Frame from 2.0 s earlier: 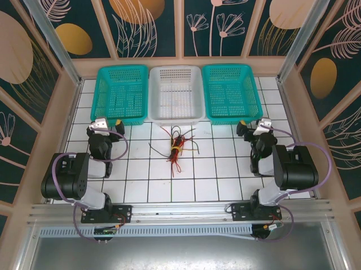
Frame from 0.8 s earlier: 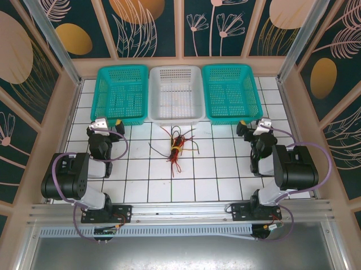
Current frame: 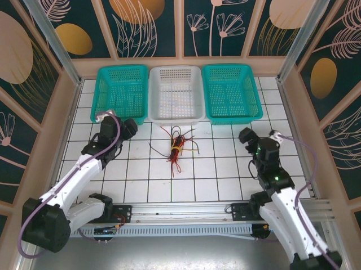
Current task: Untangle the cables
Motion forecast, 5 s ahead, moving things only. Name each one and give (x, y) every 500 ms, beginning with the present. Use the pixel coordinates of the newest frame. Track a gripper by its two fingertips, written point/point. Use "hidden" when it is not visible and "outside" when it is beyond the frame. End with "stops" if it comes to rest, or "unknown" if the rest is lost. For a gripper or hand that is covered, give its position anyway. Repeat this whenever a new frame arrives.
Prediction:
bundle of red, black and yellow cables: (177, 148) (177, 148) (177, 148) (178, 145) (180, 128) (176, 131) (172, 134) (170, 133) (169, 131) stops
yellow cable: (178, 148) (178, 148) (178, 148) (178, 145) (179, 129) (174, 133) (170, 135) (169, 134) (168, 132) stops
red cable: (175, 147) (175, 147) (175, 147) (176, 144) (179, 127) (174, 130) (171, 133) (169, 132) (168, 130) stops
robot's left gripper: (116, 130)/(131, 123) (122, 120)/(135, 113) (126, 126)/(138, 119) (129, 126)/(142, 119) (145, 117)/(158, 110) (159, 122)/(169, 118) (165, 122)/(169, 119) (167, 126)/(170, 122) (158, 122)/(160, 121) (162, 121)/(168, 123) (158, 123)/(165, 130)
robot's right gripper: (246, 130)/(259, 143) (172, 145)/(190, 149) (169, 150)/(183, 154) (174, 154)/(177, 154) (178, 137)/(180, 136) (174, 140)/(175, 139) (169, 143)/(171, 142) (168, 143)/(169, 141) (169, 137)/(170, 136) (166, 138)/(168, 137) (164, 140)/(165, 139)

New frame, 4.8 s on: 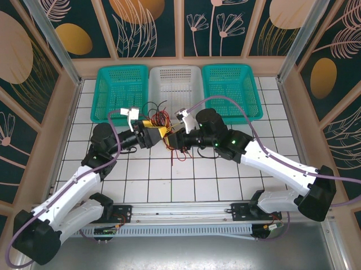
bundle of red, black and yellow cables: (167, 130) (166, 131) (164, 132) (162, 132) (160, 130) (159, 129) (159, 129) (160, 121) (160, 112) (160, 103) (157, 96)
yellow cable: (168, 131) (166, 132) (165, 134) (164, 135) (162, 133) (161, 131) (162, 131) (161, 124) (159, 115) (158, 105) (158, 102)
red cable: (166, 129) (164, 130) (162, 130) (160, 130) (157, 127) (156, 126) (157, 126) (156, 119) (156, 109) (155, 100) (152, 95)
robot's left gripper: (160, 123)/(166, 128) (160, 120)/(168, 125) (166, 118)/(166, 119) (164, 121)/(164, 121) (159, 117)/(159, 118) (158, 116)/(158, 117) (160, 116)/(160, 117) (161, 116)/(160, 116) (161, 113)/(160, 113) (156, 92)/(155, 93) (146, 70)/(146, 71)
robot's right gripper: (166, 139)/(167, 138) (164, 142)/(165, 141) (165, 143)/(166, 142) (185, 127)/(198, 121) (179, 130)/(182, 129) (179, 126)/(180, 125) (177, 123)/(178, 123) (181, 120)/(181, 120) (182, 117)/(182, 117) (174, 116)/(174, 116) (173, 123)/(173, 123)

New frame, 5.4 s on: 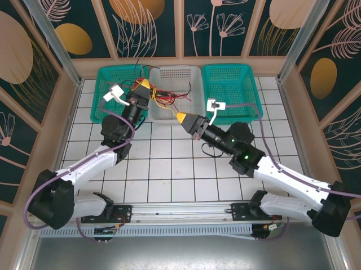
bundle of red, black and yellow cables: (155, 92) (159, 111) (153, 106) (142, 97) (143, 110) (147, 116) (143, 107) (130, 89) (130, 98) (139, 119) (164, 140)
yellow cable: (159, 100) (164, 105) (159, 105) (146, 108) (155, 110) (163, 110) (160, 110) (157, 105) (166, 103) (177, 109) (189, 122)
red cable: (149, 92) (153, 110) (148, 105) (137, 97) (138, 109) (142, 114) (138, 105) (125, 90) (126, 98) (134, 119) (159, 142)
robot's left gripper: (144, 80)/(145, 80) (152, 98)/(152, 99) (148, 98)/(147, 98) (129, 81)/(129, 81) (133, 100)/(134, 100) (145, 110)/(145, 111) (131, 91)/(131, 91) (113, 77)/(113, 77) (114, 89)/(114, 88) (129, 110)/(129, 110) (147, 129)/(149, 128)
robot's right gripper: (178, 115)/(178, 115) (194, 78)/(194, 78) (192, 96)/(192, 96) (176, 131)/(176, 131) (186, 95)/(186, 95) (212, 76)/(212, 76) (201, 118)/(201, 118) (201, 130)/(201, 130) (228, 112)/(228, 112) (241, 98)/(241, 98) (236, 102)/(236, 102)

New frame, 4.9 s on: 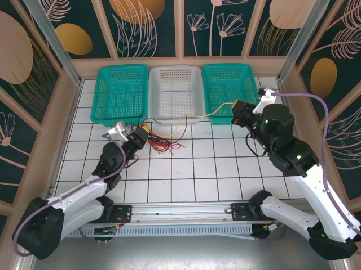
bundle of red, black and yellow cables: (155, 138) (201, 148) (219, 157) stops
yellow cable: (183, 120) (210, 127) (202, 128) (198, 122) (188, 119) (185, 116) (184, 114) (180, 111) (158, 105) (137, 99) (124, 94)
red cable: (151, 141) (192, 146) (206, 150) stops
robot's left gripper: (146, 127)/(146, 127) (147, 136)/(151, 131) (154, 126)/(160, 123) (160, 106)/(169, 113) (180, 107)/(189, 119) (186, 111)/(190, 117) (190, 116)/(190, 116) (182, 116)/(182, 116) (146, 85)/(146, 85) (127, 74)/(127, 74) (118, 82)/(128, 80)
robot's right gripper: (236, 101)/(236, 101) (234, 100)/(234, 100) (226, 92)/(226, 92) (217, 79)/(217, 79) (204, 77)/(204, 77) (202, 76)/(202, 76) (201, 75)/(201, 75) (215, 72)/(219, 73) (231, 90)/(243, 97) (228, 119)/(238, 125) (229, 128)/(239, 134)

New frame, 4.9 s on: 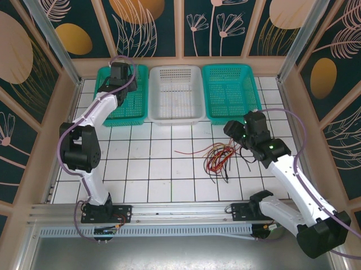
bundle of red, black and yellow cables: (219, 157) (219, 157) (210, 163) (195, 168) (195, 168) (195, 169) (195, 169) (195, 168) (195, 167) (194, 165) (193, 163)
red cable: (206, 150) (206, 150) (197, 151) (175, 162) (175, 162) (175, 162) (175, 162) (175, 162) (175, 162) (174, 141) (174, 120)
robot's left gripper: (119, 82)/(130, 80) (120, 80)/(127, 78) (149, 118)/(153, 118) (151, 119)/(155, 119) (150, 121)/(154, 121) (150, 123)/(155, 122) (150, 129)/(155, 128) (168, 154)/(173, 155) (173, 158)/(178, 160) (173, 150)/(173, 151) (170, 116)/(170, 116)
robot's right gripper: (228, 127)/(238, 133) (229, 138)/(239, 145) (216, 149)/(224, 152) (188, 144)/(197, 146) (189, 149)/(194, 151) (190, 151)/(197, 153) (184, 148)/(190, 149) (194, 138)/(200, 139) (202, 135)/(207, 137) (205, 137)/(210, 140) (193, 144)/(201, 146)

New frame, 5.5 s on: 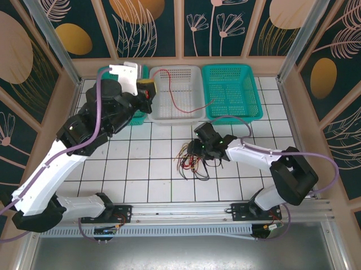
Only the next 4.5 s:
bundle of red, black and yellow cables: (192, 160) (193, 159) (193, 159) (193, 159) (193, 159) (189, 160) (184, 164) (185, 163) (184, 162) (183, 160)
red cable: (174, 98) (167, 84) (174, 85) (174, 104) stops
robot's left gripper: (153, 82)/(153, 82) (161, 53)/(161, 53) (163, 64)/(176, 63) (159, 85)/(172, 85) (156, 122)/(164, 123) (166, 135)/(172, 135) (172, 143)/(179, 143) (171, 148)/(178, 148) (170, 152)/(178, 152) (171, 154)/(178, 154)
robot's right gripper: (190, 150)/(198, 153) (198, 139)/(206, 142) (202, 138)/(210, 141) (203, 138)/(211, 141) (205, 146)/(211, 149) (197, 154)/(200, 155) (198, 147)/(204, 148) (197, 144)/(202, 144) (196, 143)/(196, 143) (190, 133)/(190, 133)

